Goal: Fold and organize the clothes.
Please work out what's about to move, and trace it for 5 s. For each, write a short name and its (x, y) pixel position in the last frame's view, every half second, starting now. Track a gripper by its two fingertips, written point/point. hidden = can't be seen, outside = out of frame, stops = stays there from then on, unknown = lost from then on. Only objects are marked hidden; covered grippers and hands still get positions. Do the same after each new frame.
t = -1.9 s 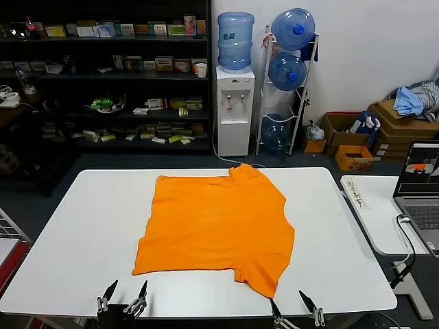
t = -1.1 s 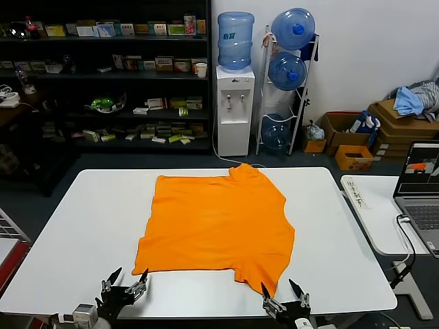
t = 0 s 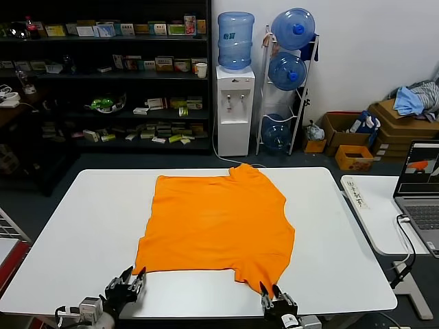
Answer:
orange T-shirt: (219, 227) (220, 229) (220, 234) (221, 231) (219, 219) stops
left gripper: (132, 266)/(145, 267) (133, 266)/(139, 267) (130, 267)/(132, 268) (135, 244)/(137, 246) (146, 219)/(148, 220) (148, 211)/(154, 212) (137, 217)/(155, 219) (134, 231)/(155, 232) (133, 242)/(156, 243) (137, 246)/(156, 244) (143, 244)/(151, 244)
right gripper: (260, 281)/(274, 284) (267, 284)/(274, 286) (275, 291)/(277, 291) (275, 266)/(277, 266) (269, 227)/(271, 227) (262, 210)/(269, 210) (265, 218)/(284, 216) (271, 234)/(294, 231) (275, 247)/(299, 244) (280, 250)/(294, 249) (288, 250)/(293, 250)

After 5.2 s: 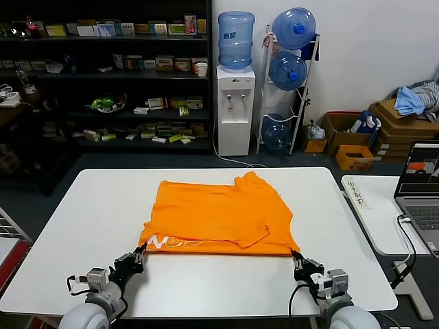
orange T-shirt: (220, 217) (218, 230) (218, 246) stops
left gripper: (145, 242)/(147, 243) (135, 254)/(137, 255) (130, 271)/(135, 273) (128, 247)/(146, 247) (141, 208)/(163, 207) (146, 202)/(167, 201) (150, 202)/(169, 202) (154, 201)/(167, 200) (158, 200)/(161, 200) (156, 199)/(161, 199) (151, 200)/(165, 200)
right gripper: (291, 249)/(293, 249) (297, 265)/(299, 265) (297, 280)/(302, 279) (285, 249)/(304, 248) (263, 197)/(284, 198) (252, 190)/(271, 188) (247, 193)/(260, 188) (248, 195)/(258, 190) (252, 193)/(256, 191) (253, 190)/(259, 189) (248, 191)/(260, 188)

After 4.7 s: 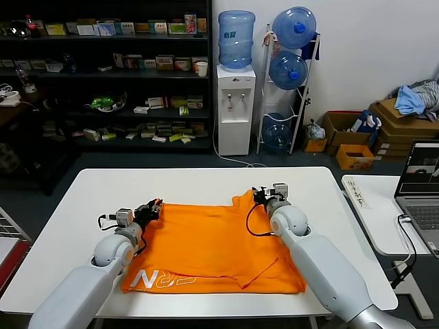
orange T-shirt: (216, 246) (216, 246) (216, 246) (216, 246) (215, 247) (215, 254) (215, 261) (216, 263) stops
left gripper: (156, 199)/(163, 199) (147, 200)/(166, 201) (151, 204)/(165, 203) (158, 202)/(160, 203) (154, 200)/(157, 201) (149, 213)/(152, 213) (143, 225)/(146, 225) (135, 240)/(148, 241) (126, 254)/(150, 257) (131, 251)/(154, 253) (134, 253)/(153, 251)
right gripper: (252, 187)/(261, 186) (245, 193)/(259, 190) (249, 195)/(259, 191) (253, 192)/(256, 191) (261, 195)/(263, 195) (270, 214)/(272, 214) (279, 232)/(282, 232) (283, 240)/(299, 239) (287, 247)/(316, 246) (290, 245)/(319, 245) (291, 245)/(320, 244)

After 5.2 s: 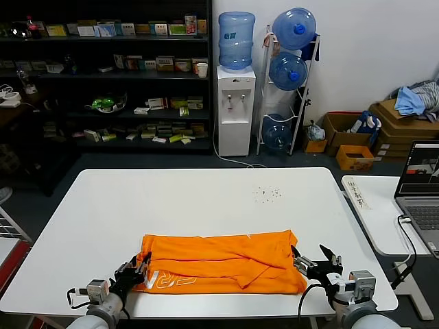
orange T-shirt: (219, 264) (219, 265) (196, 262) (159, 257) (123, 252) (142, 254) (148, 255) stops
left gripper: (136, 255)/(151, 252) (139, 257)/(147, 252) (117, 249)/(125, 245) (86, 238)/(94, 234) (56, 227)/(64, 224) (113, 232)/(119, 230) (137, 232)/(145, 230) (152, 230)/(164, 228) (147, 232)/(164, 230) (109, 239)/(134, 239) (97, 243)/(120, 245)
right gripper: (291, 245)/(320, 244) (291, 245)/(320, 244) (287, 242)/(315, 242) (278, 238)/(306, 237) (270, 234)/(297, 232) (278, 243)/(305, 243) (278, 244)/(305, 245) (276, 243)/(302, 244) (275, 237)/(301, 237) (274, 225)/(300, 222) (272, 218)/(301, 213)

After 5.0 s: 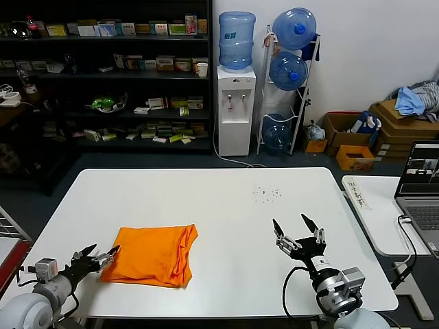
orange T-shirt: (151, 256) (151, 256) (151, 256) (151, 256) (153, 255) (139, 243) (93, 234) (71, 224) (111, 230) (168, 233) (201, 238)
left gripper: (97, 243)/(120, 245) (99, 243)/(121, 244) (107, 247)/(124, 248) (114, 250)/(122, 249) (117, 244)/(123, 242) (106, 228)/(112, 225) (64, 217)/(71, 214) (47, 206)/(53, 204) (120, 214)/(126, 212) (185, 217)/(190, 215) (211, 214)/(220, 213)
right gripper: (272, 218)/(301, 213) (273, 218)/(302, 212) (274, 217)/(302, 212) (273, 218)/(302, 212) (274, 219)/(302, 214) (273, 218)/(301, 212) (270, 216)/(298, 210) (271, 216)/(300, 210) (274, 216)/(303, 211) (282, 218)/(310, 216) (286, 213)/(314, 212)

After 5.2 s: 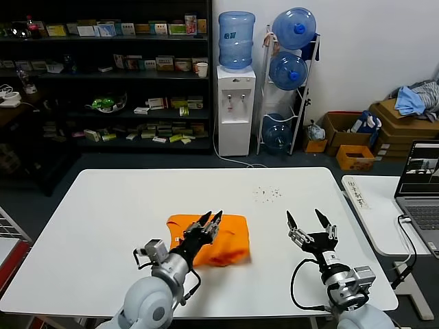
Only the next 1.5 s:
left gripper: (211, 210)/(222, 210) (176, 225)/(193, 225) (141, 239)/(164, 240) (119, 248)/(147, 249)
right gripper: (287, 210)/(315, 208) (293, 219)/(321, 217) (299, 229)/(328, 225) (303, 235)/(332, 230)

